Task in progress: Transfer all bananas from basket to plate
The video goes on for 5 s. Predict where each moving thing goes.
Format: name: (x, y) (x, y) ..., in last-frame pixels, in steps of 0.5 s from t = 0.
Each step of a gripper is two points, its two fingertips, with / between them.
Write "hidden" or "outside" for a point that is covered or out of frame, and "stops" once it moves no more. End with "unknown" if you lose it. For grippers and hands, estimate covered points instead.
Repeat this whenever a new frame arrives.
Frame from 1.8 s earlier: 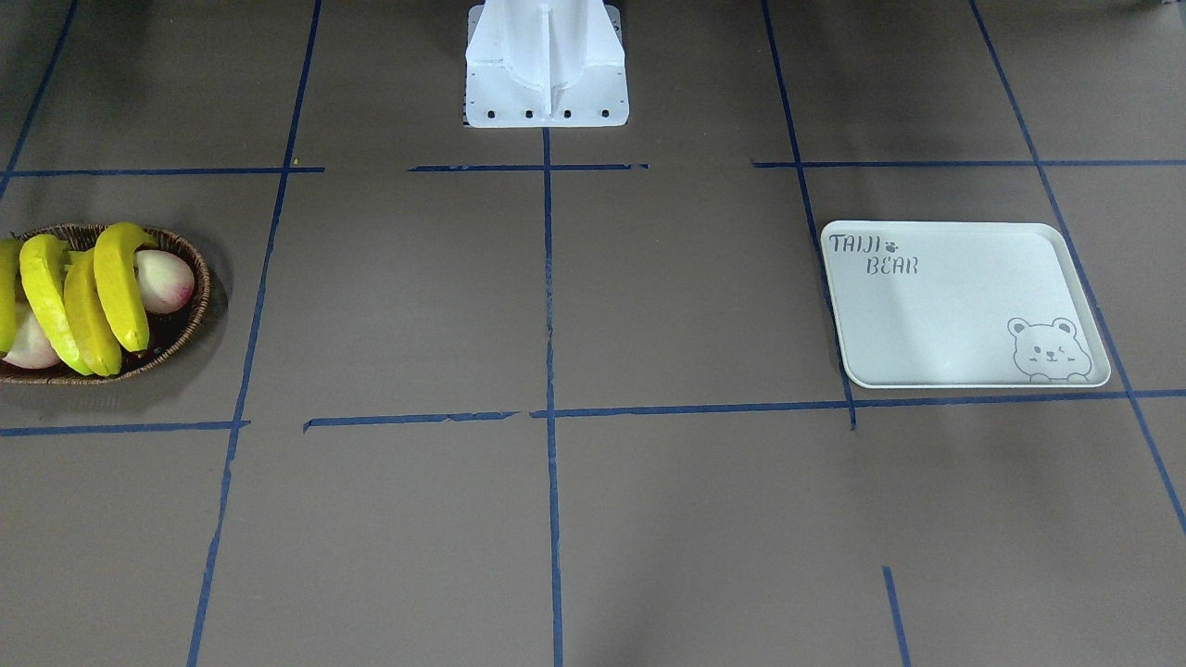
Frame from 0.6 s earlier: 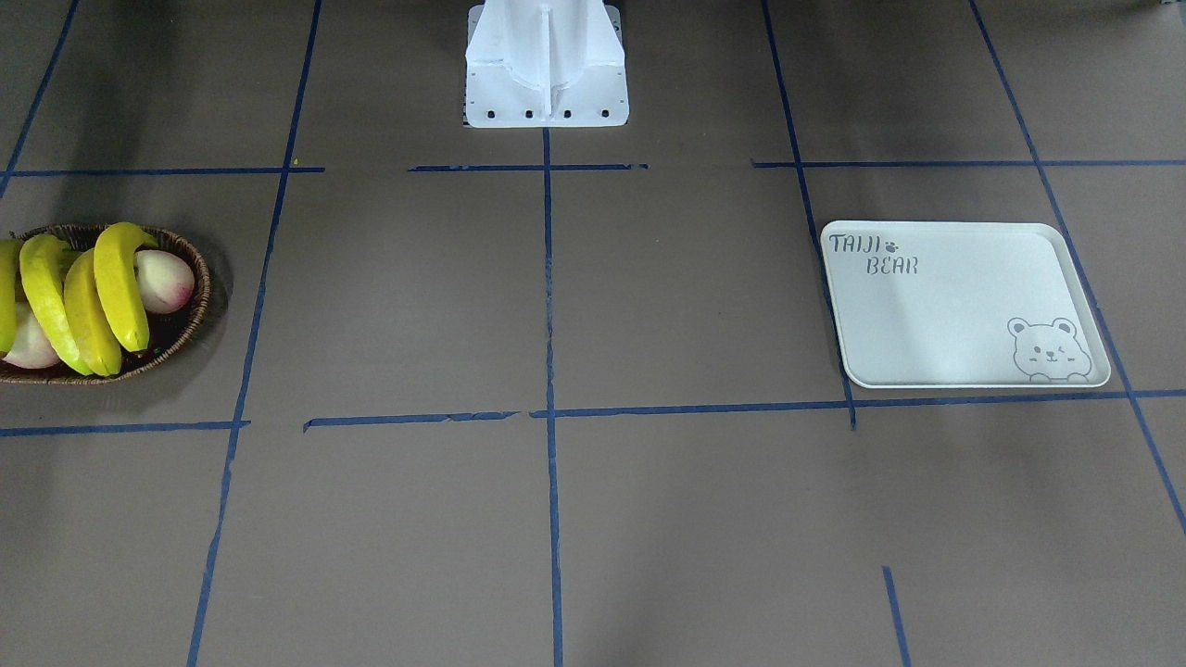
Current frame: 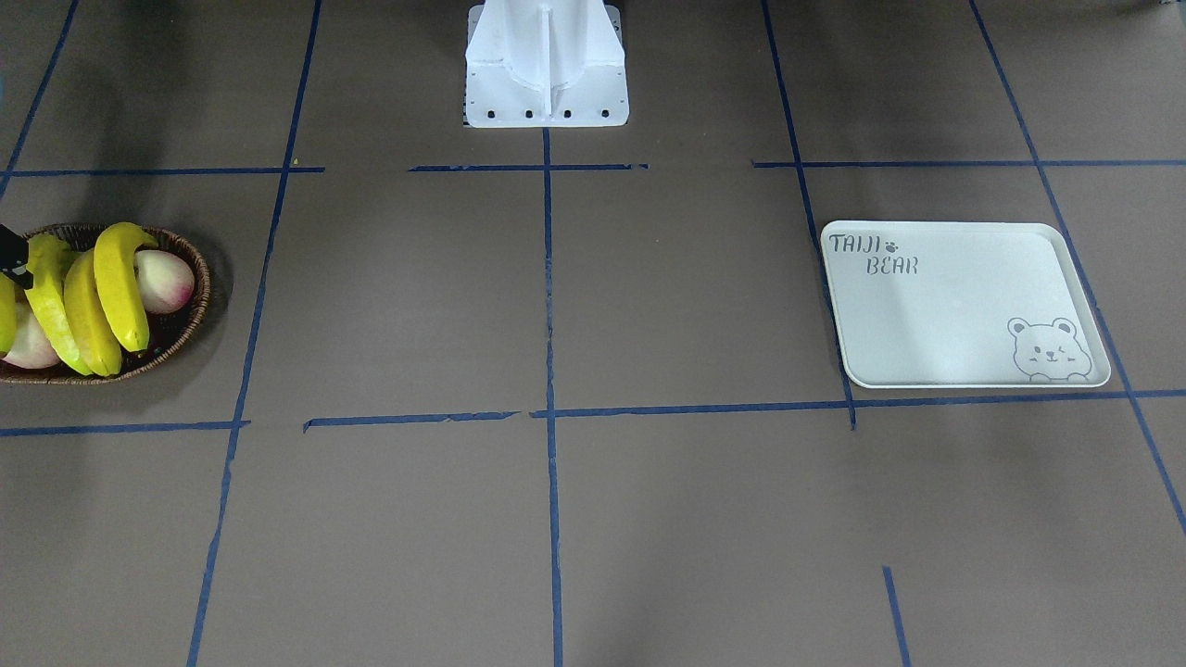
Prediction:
yellow banana: (4, 295) (3, 298) (3, 301) (2, 304) (2, 287) (2, 267) hidden hidden (69, 295) (227, 312) (374, 312)
robot's left gripper: outside outside outside outside outside outside outside outside outside outside (1165, 297)/(1103, 273)
robot's right gripper: (30, 284)/outside (19, 283)/outside (8, 285)/outside (14, 288)/outside (24, 289)/outside (12, 293)/outside outside outside (97, 279)/(53, 301) (248, 287)/(211, 310) (402, 314)/(369, 334)

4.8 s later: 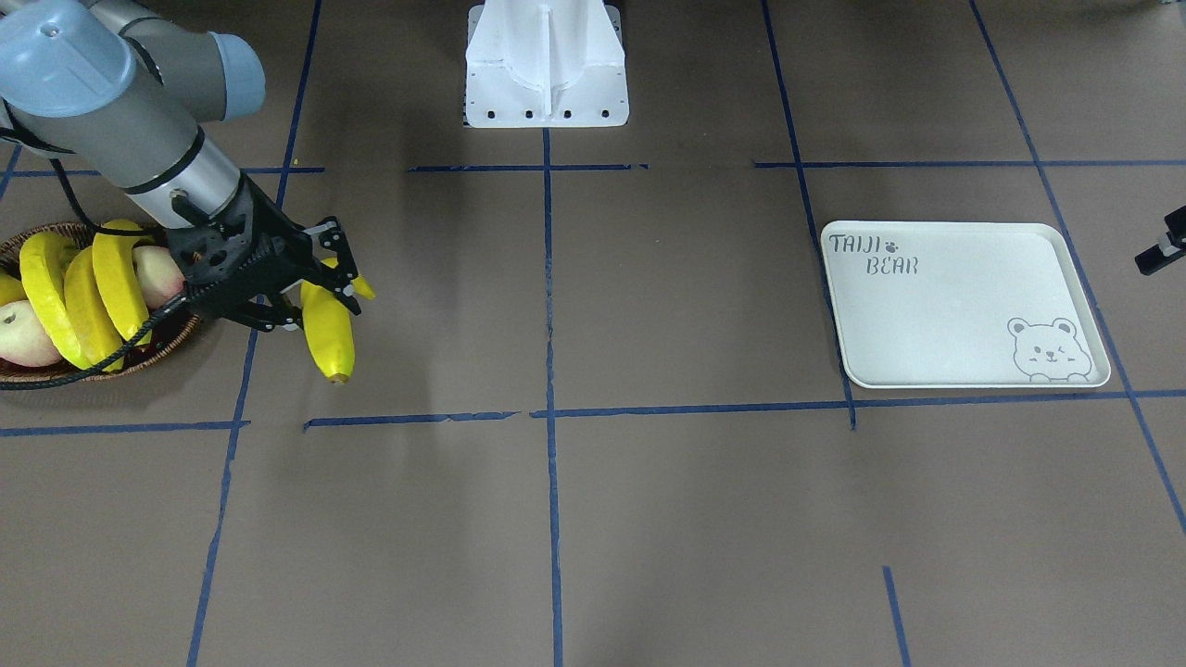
yellow banana: (330, 322) (455, 293) (579, 265) (658, 231) (695, 212) (705, 205) (711, 200) (710, 200) (709, 197) (708, 195) (768, 214)
robot's left gripper: outside/(1146, 268) (1079, 308)/(1020, 286) (960, 308)/(902, 283) (852, 279)/(793, 253) (772, 256)/(715, 235) (734, 245)/(679, 227) (721, 239)/(678, 224) (719, 235)/(678, 222) (705, 232)/(683, 225) (705, 231)/(683, 224) (716, 239)/(695, 233)
robot's right gripper: (352, 311)/(318, 332) (481, 297)/(450, 316) (602, 259)/(570, 277) (693, 223)/(661, 244) (731, 194)/(698, 217) (739, 186)/(706, 210) (739, 187)/(706, 211) (738, 188)/(705, 211) (737, 189)/(704, 212) (745, 179)/(690, 216) (746, 162)/(675, 212)

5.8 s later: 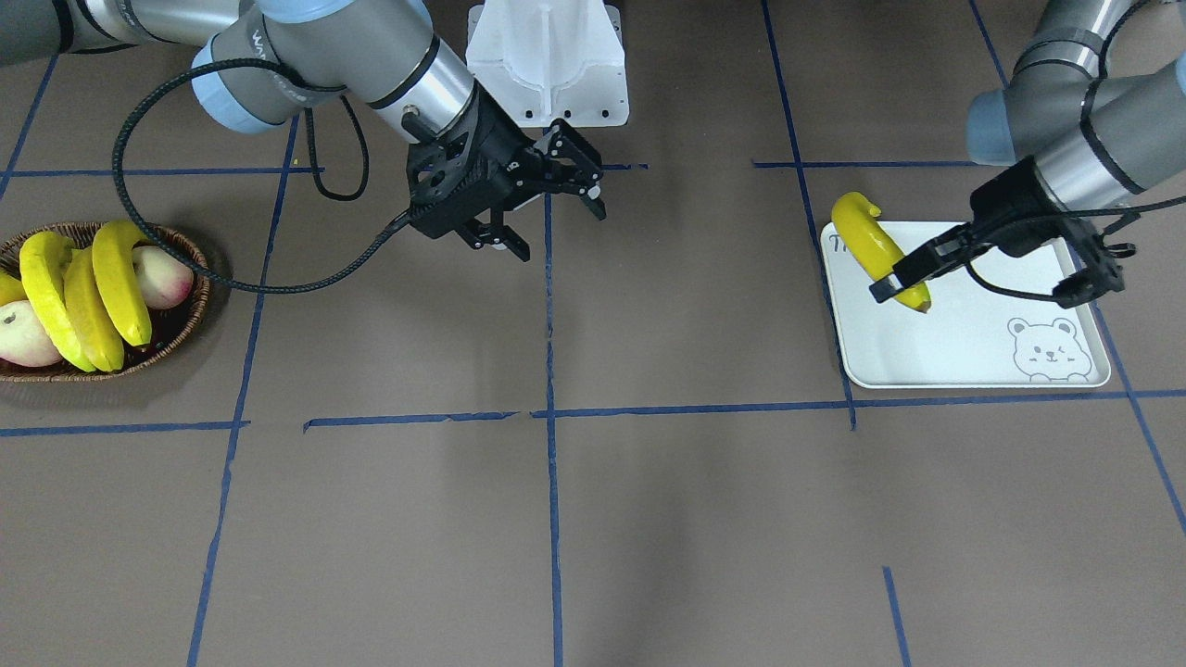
yellow banana: (877, 250) (939, 266) (1001, 281) (1052, 296) (1050, 307) stops
robot's left gripper: (915, 295)/(901, 302) (994, 314)/(985, 327) (1052, 318)/(1042, 331) (1082, 327)/(1071, 340) (1134, 318)/(1109, 349) (1140, 314)/(1112, 334) (1118, 310)/(1085, 322) (1106, 310)/(1072, 322) stops
robot's right gripper: (580, 237)/(509, 270) (475, 298)/(398, 320) (423, 308)/(345, 332) (420, 309)/(342, 334) (411, 310)/(333, 335) (317, 300)/(239, 328) (166, 264)/(86, 298) (72, 231)/outside (52, 245)/outside (75, 248)/outside (79, 247)/(12, 274)

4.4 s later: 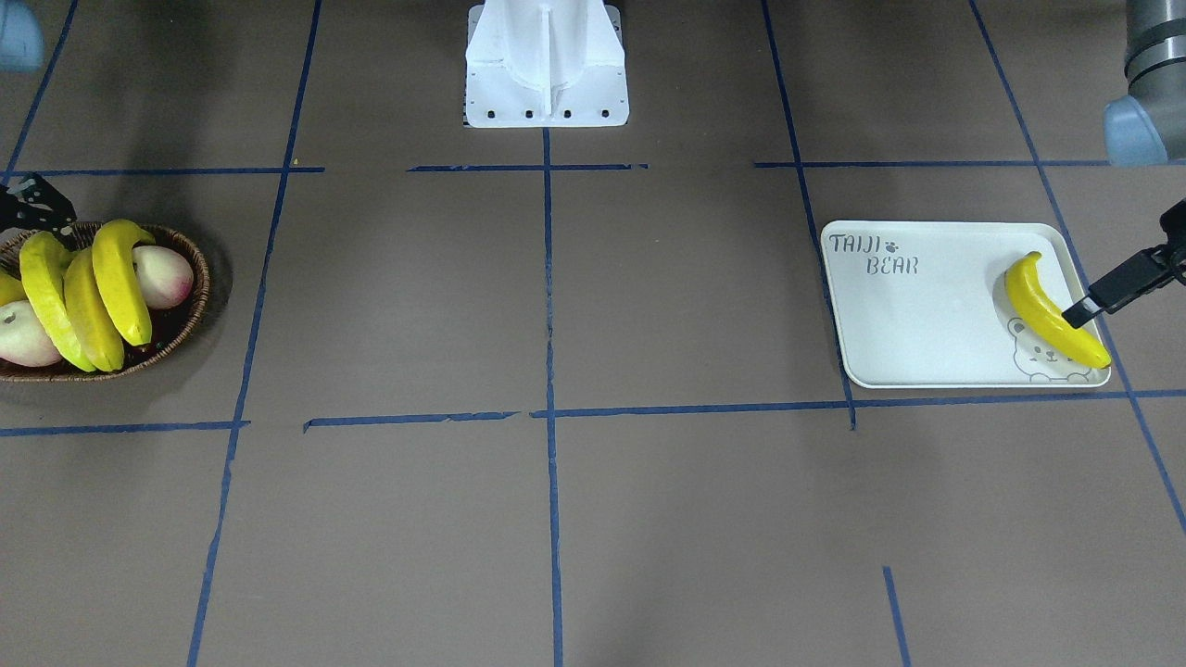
long yellow banana: (48, 300) (48, 300) (48, 300) (45, 302) (39, 306) (32, 311) (51, 327) (107, 339) (309, 329) (485, 319) (555, 312)
robot's left gripper: (1103, 310)/(1069, 322) (1103, 310)/(1069, 322) (1103, 310)/(1069, 323) (1103, 310)/(1069, 323) (1102, 311)/(1069, 324) (1098, 311)/(1064, 324) (1082, 312)/(1046, 324) (1058, 320)/(1018, 329) (1012, 332)/(968, 334) (919, 320)/(879, 327) (809, 291)/(765, 297)
robot's right gripper: (71, 248)/outside (79, 247)/(11, 274) (74, 249)/(13, 273) (70, 253)/(15, 274) (64, 258)/(23, 274) (30, 266)/(0, 276) outside (144, 294)/(113, 304) (367, 293)/(341, 303) (506, 270)/(482, 280) (600, 268)/(575, 278)

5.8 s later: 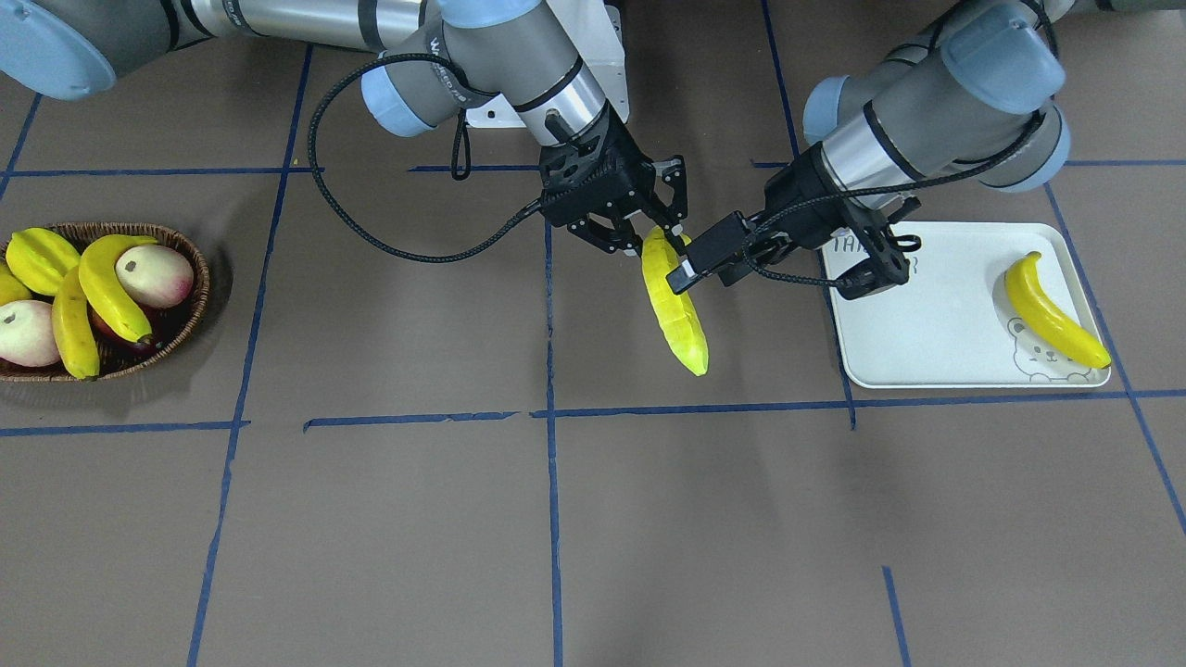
long yellow banana: (671, 300) (679, 295) (688, 291) (689, 283) (747, 298) (817, 312) (913, 305) (1008, 299) (1041, 313) (1041, 321) (1032, 326)
robot's left gripper: (710, 282)/(663, 288) (696, 282)/(653, 288) (679, 287)/(659, 290) (683, 290)/(665, 293) (708, 298)/(690, 302) (816, 324)/(803, 333) (942, 322)/(933, 335) (1019, 305)/(1010, 317) (1042, 318)/(1033, 331) (1046, 334)/(1036, 349) (1071, 321)/(1047, 349)
robot's right gripper: (688, 251)/(663, 263) (695, 244)/(669, 256) (697, 242)/(668, 256) (712, 221)/(644, 255) (619, 230)/(552, 263) (476, 298)/(411, 318) (354, 336)/(283, 352) (295, 338)/(221, 355) (296, 327)/(221, 346) stops

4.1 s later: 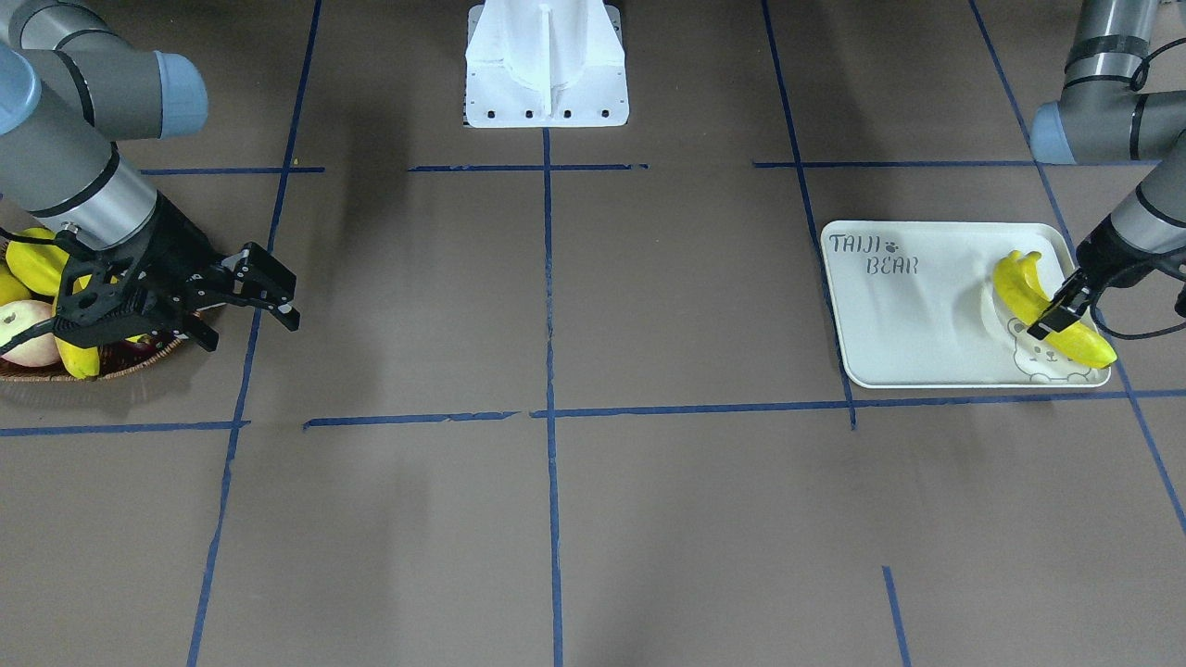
long yellow banana: (1047, 317) (1039, 322) (1030, 328) (1022, 333) stops
robot's left gripper: (1043, 321)/(1035, 335) (1048, 334)/(1036, 352) (1078, 314)/(1052, 345) (1065, 314)/(1038, 335) (1055, 314)/(1025, 332) stops
robot's right gripper: (296, 326)/(222, 345) (297, 325)/(222, 344) (283, 327)/(208, 345) (192, 309)/(113, 329) (119, 274)/(39, 294) (128, 239)/(62, 262) (120, 247)/(58, 268) (108, 259)/(50, 275) stops

